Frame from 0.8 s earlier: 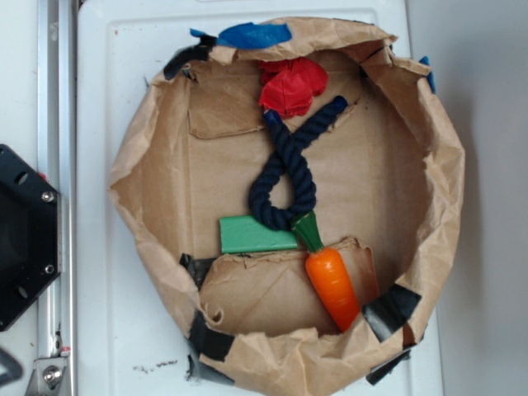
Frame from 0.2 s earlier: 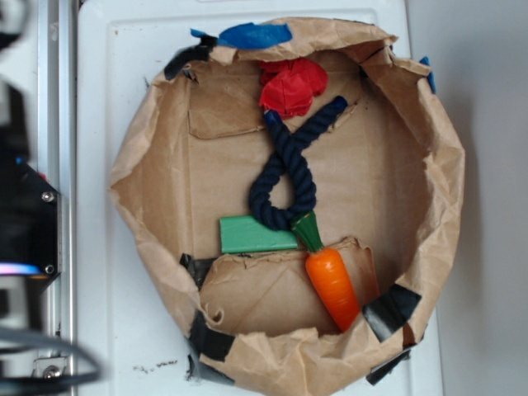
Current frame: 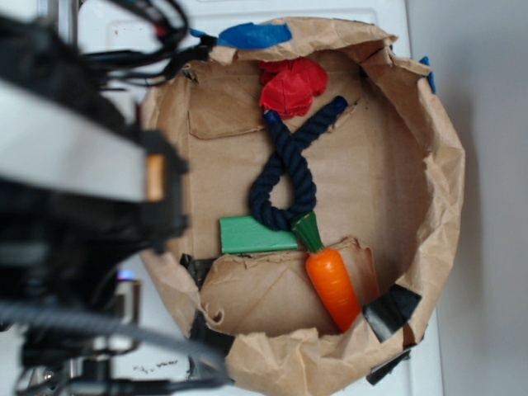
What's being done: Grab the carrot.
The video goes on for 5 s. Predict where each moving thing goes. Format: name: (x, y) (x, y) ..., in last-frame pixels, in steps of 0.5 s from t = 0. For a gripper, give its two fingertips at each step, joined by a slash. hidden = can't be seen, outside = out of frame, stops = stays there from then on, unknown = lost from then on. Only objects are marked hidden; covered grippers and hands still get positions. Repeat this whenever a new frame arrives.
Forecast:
orange toy carrot: (328, 278) (328, 278) (328, 278) (328, 278) (328, 278) (328, 278) (328, 278) (329, 279) (330, 280) (332, 282) (320, 242)
black robot gripper: (54, 227)/(58, 136) (198, 191)/(230, 121) (297, 169)/(344, 113) (328, 169)/(370, 119) (307, 191)/(353, 147) (303, 221)/(353, 181) (307, 251)/(358, 214) (302, 267)/(352, 235) (303, 276)/(351, 249) (309, 279)/(348, 259) (306, 244)/(334, 222)

